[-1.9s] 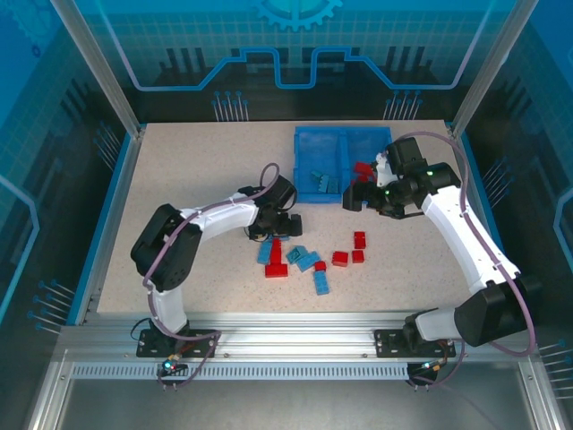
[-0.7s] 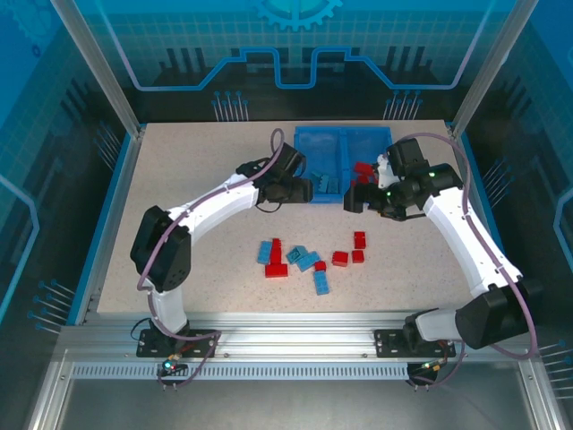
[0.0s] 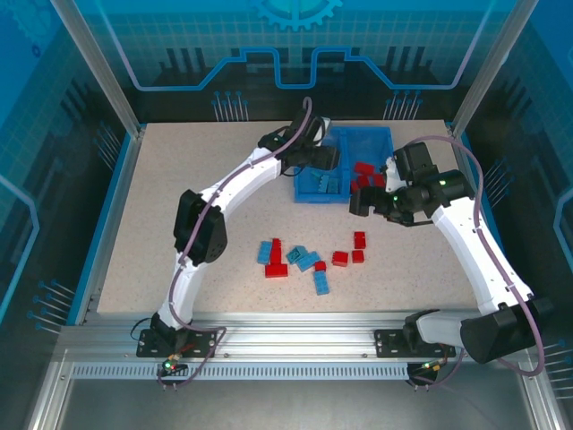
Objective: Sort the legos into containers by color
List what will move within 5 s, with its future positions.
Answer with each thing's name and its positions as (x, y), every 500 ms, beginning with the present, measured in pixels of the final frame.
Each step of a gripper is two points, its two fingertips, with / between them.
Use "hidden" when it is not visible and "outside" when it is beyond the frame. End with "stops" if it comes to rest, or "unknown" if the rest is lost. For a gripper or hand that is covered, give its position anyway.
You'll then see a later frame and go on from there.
red lego brick: (360, 240) (360, 240) (360, 240) (360, 240) (360, 238) (361, 206) (362, 167) (361, 181) stops
robot's left gripper: (314, 154)/(332, 158) (302, 156)/(326, 162) (299, 149)/(325, 157) (283, 178)/(310, 197) (285, 211)/(308, 233) (287, 204)/(312, 225) (280, 202)/(310, 214) (269, 214)/(300, 217) (256, 234)/(287, 230) (242, 257)/(263, 250) (250, 255)/(274, 249)
robot's right gripper: (354, 209)/(384, 216) (354, 209)/(385, 217) (349, 222)/(380, 227) (351, 247)/(379, 251) (354, 243)/(366, 243) (358, 198)/(367, 199) (359, 162)/(367, 163) (354, 154)/(368, 156) (365, 160)/(382, 164) (356, 197)/(375, 201) (355, 196)/(374, 200)

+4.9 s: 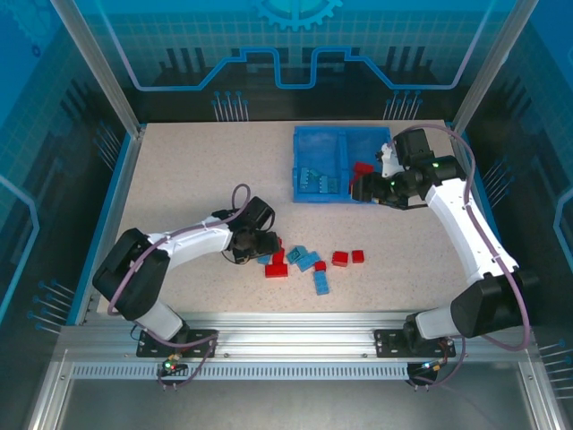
long blue lego brick: (264, 253) (261, 254) (258, 255) (256, 255) hidden hidden hidden hidden (326, 163) stops
robot's left gripper: (250, 256)/(272, 250) (252, 249)/(273, 246) (246, 254)/(265, 252) (249, 253)/(259, 252) (279, 184)/(289, 182) (312, 162)/(322, 163) (318, 157)/(329, 158) (309, 157)/(333, 163) (292, 138)/(323, 148) (268, 137)/(302, 150) (267, 135)/(303, 149)
robot's right gripper: (355, 195)/(375, 200) (355, 197)/(375, 201) (355, 196)/(375, 201) (354, 197)/(374, 202) (353, 192)/(374, 196) (353, 197)/(374, 202) (351, 197)/(378, 204) (353, 198)/(381, 205) (356, 229)/(384, 233) (358, 261)/(377, 262) (354, 260)/(368, 261)

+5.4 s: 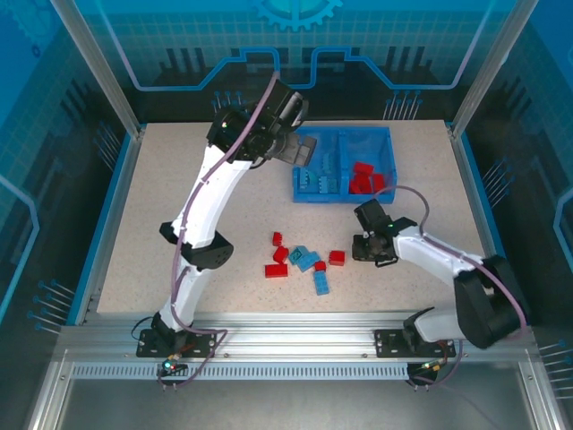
red lego brick: (337, 258) (337, 258) (337, 258) (337, 258) (337, 258) (337, 258) (337, 258) (337, 258) hidden hidden (364, 167)
robot's left gripper: (266, 135)/(302, 149) (212, 187)/(249, 201) (244, 220)/(274, 225) (249, 227)/(277, 230) (257, 228)/(284, 234) (262, 245)/(286, 244) (264, 240)/(287, 239) (275, 238)/(300, 247) (275, 234)/(300, 247) (270, 227)/(297, 239) (269, 229)/(294, 243)
robot's right gripper: (359, 252)/(368, 253) (358, 199)/(367, 200) (361, 156)/(370, 157) (356, 148)/(369, 150) (356, 167)/(374, 170) (314, 225)/(343, 224) (320, 238)/(349, 237) (325, 253)/(352, 254) (333, 257)/(344, 258) (371, 186)/(382, 190) (358, 158)/(374, 164)

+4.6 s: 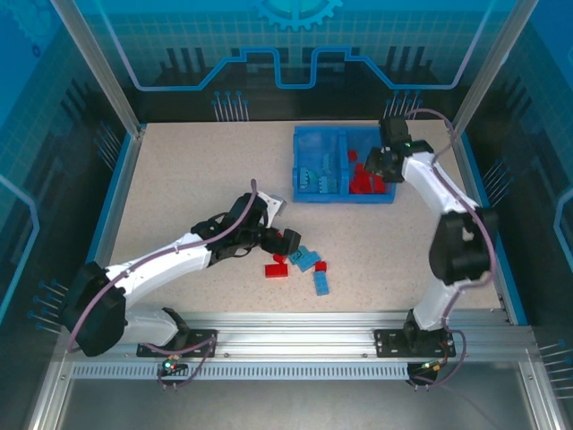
small red lego brick: (278, 238) (278, 238) (278, 238) (278, 238) (278, 238) (278, 238) hidden hidden hidden hidden (265, 231)
robot's left gripper: (270, 227)/(296, 238) (271, 230)/(295, 246) (294, 229)/(312, 246) (295, 244)/(309, 256) (294, 247)/(305, 256) (298, 244)/(307, 252) (288, 246)/(300, 255) (294, 242)/(302, 247) (308, 168)/(317, 172) (313, 155)/(322, 159) (306, 146)/(320, 153)
robot's right gripper: (372, 167)/(382, 171) (359, 155)/(375, 161) (363, 168)/(388, 177) (357, 205)/(385, 214) (357, 205)/(385, 214) (357, 203)/(385, 214) (355, 205)/(383, 214) (350, 208)/(377, 217) (339, 215)/(365, 222) (342, 218)/(369, 226) (344, 219)/(371, 227)

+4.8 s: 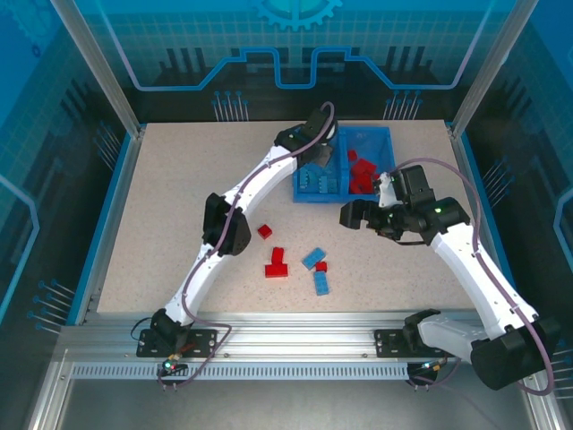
small red lego brick: (265, 231) hidden hidden hidden hidden hidden hidden hidden (355, 186) stops
robot's left gripper: (311, 147)/(323, 153) (306, 147)/(319, 154) (277, 127)/(300, 140) (207, 186)/(241, 197) (192, 220)/(227, 227) (224, 218)/(251, 232) (251, 214)/(272, 233) (260, 218)/(281, 238) (246, 226)/(274, 233) (254, 237)/(282, 241) (295, 235)/(322, 246)
robot's right gripper: (343, 219)/(370, 227) (343, 221)/(372, 228) (317, 245)/(347, 242) (261, 246)/(286, 233) (258, 237)/(269, 230) (271, 224)/(278, 220) (316, 175)/(324, 173) (363, 161)/(371, 162) (362, 146)/(375, 148) (362, 138)/(381, 139) (362, 197)/(389, 198)

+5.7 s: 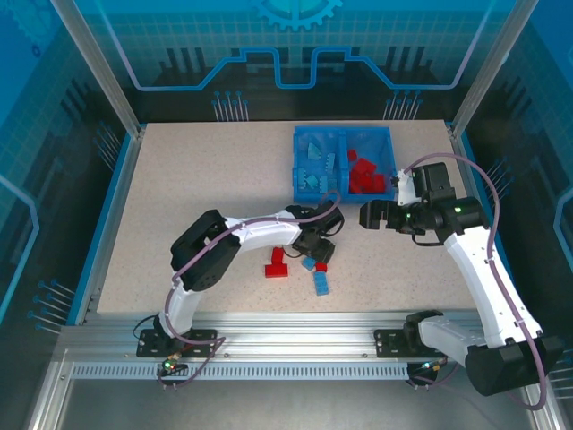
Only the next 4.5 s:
long blue lego brick: (312, 260) (310, 245) (308, 230) (306, 218) hidden hidden (321, 169) stops
robot's left gripper: (308, 248)/(323, 256) (302, 250)/(318, 257) (302, 252)/(312, 255) (304, 192)/(315, 193) (321, 146)/(332, 149) (313, 142)/(328, 148) (311, 139)/(326, 145) (252, 133)/(282, 149) (253, 218)/(274, 245) (256, 219)/(277, 246)
robot's right gripper: (364, 217)/(395, 221) (363, 217)/(394, 222) (361, 216)/(392, 222) (357, 217)/(387, 222) (358, 218)/(389, 223) (361, 218)/(392, 224) (361, 219)/(392, 224) (321, 250)/(351, 246) (310, 270)/(331, 264) (314, 271)/(324, 268)

